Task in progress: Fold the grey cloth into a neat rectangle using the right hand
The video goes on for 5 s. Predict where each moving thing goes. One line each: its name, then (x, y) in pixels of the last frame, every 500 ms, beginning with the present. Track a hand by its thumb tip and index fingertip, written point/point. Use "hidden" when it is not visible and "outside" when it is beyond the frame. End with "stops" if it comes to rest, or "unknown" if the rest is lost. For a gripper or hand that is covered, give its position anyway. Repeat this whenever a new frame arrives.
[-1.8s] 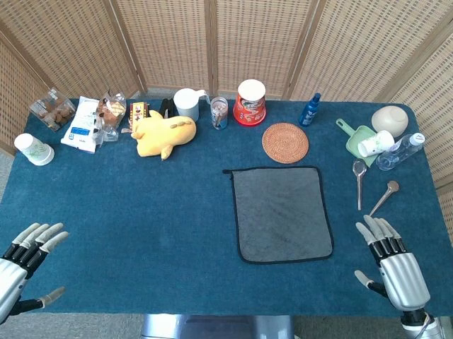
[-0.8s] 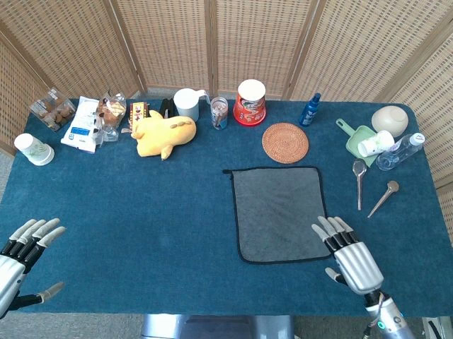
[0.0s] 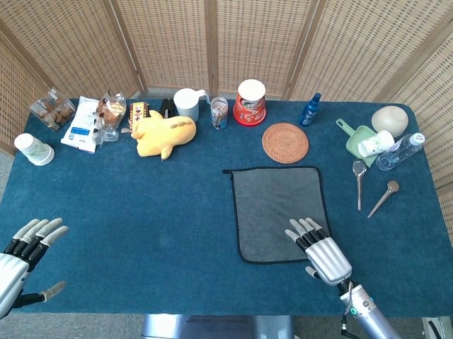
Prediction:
right robot hand: (306, 268)/(286, 231) (301, 266)/(281, 230) (299, 262)/(281, 230) (297, 262)/(279, 232) (296, 263)/(278, 236) (294, 262)/(277, 238) (294, 262)/(277, 238) (292, 259)/(280, 242) (291, 256)/(285, 247) stops

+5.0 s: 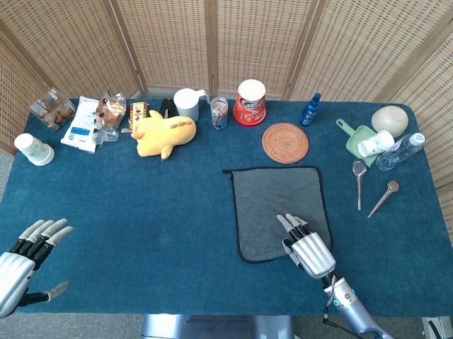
grey and blue cloth: (281, 213) (281, 213) (281, 213) (281, 213) (281, 213) (281, 213) (281, 213) (281, 212) (279, 208) (278, 205) (277, 202)
right robot hand: (290, 254)/(287, 250) (291, 254)/(288, 251) (290, 254)/(276, 232) (291, 257)/(273, 226) (289, 257)/(278, 238) (288, 256)/(283, 249) (288, 255)/(285, 251) (287, 252)/(284, 248) (282, 241)/(279, 236) (280, 227)/(277, 223) (278, 215)/(275, 211)

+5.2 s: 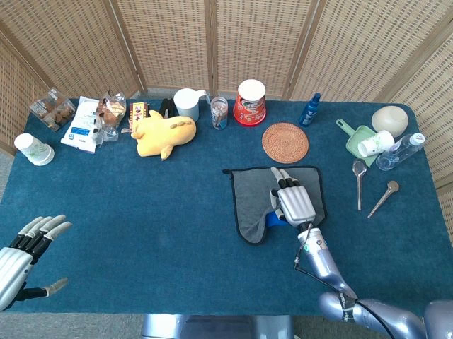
grey and blue cloth: (277, 201) (277, 196) (276, 193) stops
left robot hand: (67, 279)/(71, 223) (64, 276)/(67, 220) (63, 271)/(64, 216) (63, 270)/(64, 215) (64, 272)/(66, 216) (65, 273)/(67, 218) stops
right robot hand: (277, 211)/(274, 207) (273, 202)/(270, 198) (270, 192)/(268, 188) (270, 187)/(268, 182) (269, 186)/(265, 142) (268, 198)/(258, 160) (283, 210)/(268, 177) (305, 207)/(289, 175) (304, 208)/(292, 183) (305, 202)/(299, 191) (301, 201)/(299, 195)

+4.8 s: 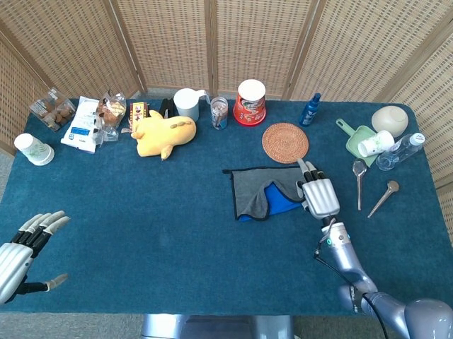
right robot hand: (303, 203)/(301, 196) (297, 200)/(296, 193) (295, 194)/(294, 189) (294, 186)/(294, 181) (294, 178)/(294, 172) (294, 178)/(296, 140) (301, 170)/(304, 131) (301, 167)/(304, 127) (288, 186)/(282, 146) (276, 209)/(265, 169) (267, 226)/(252, 187)

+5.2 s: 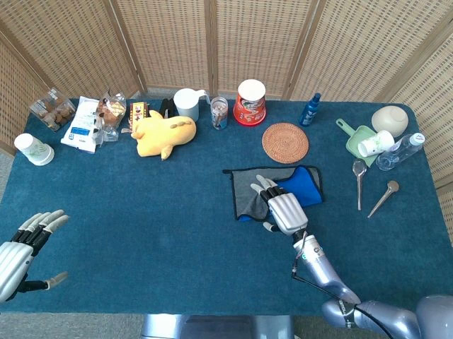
right robot hand: (264, 224)/(251, 185) (256, 226)/(246, 188) (253, 223)/(244, 184) (252, 221)/(244, 184) (254, 216)/(247, 191) (254, 215)/(252, 210) (251, 212)/(248, 206) (250, 205)/(246, 199) (247, 198)/(243, 190) (240, 194)/(236, 183) (234, 191)/(228, 174)

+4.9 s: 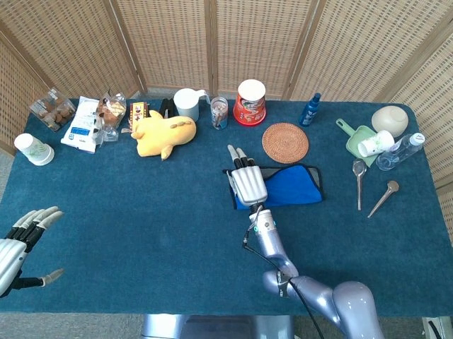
right robot hand: (234, 191)/(230, 180) (231, 191)/(219, 150) (243, 189)/(235, 160) (251, 190)/(245, 171) (249, 179)/(243, 167) (245, 181)/(238, 165) (243, 183)/(236, 169) (242, 186)/(235, 172) (242, 185)/(237, 174) (241, 184)/(239, 176) (243, 180)/(241, 174)

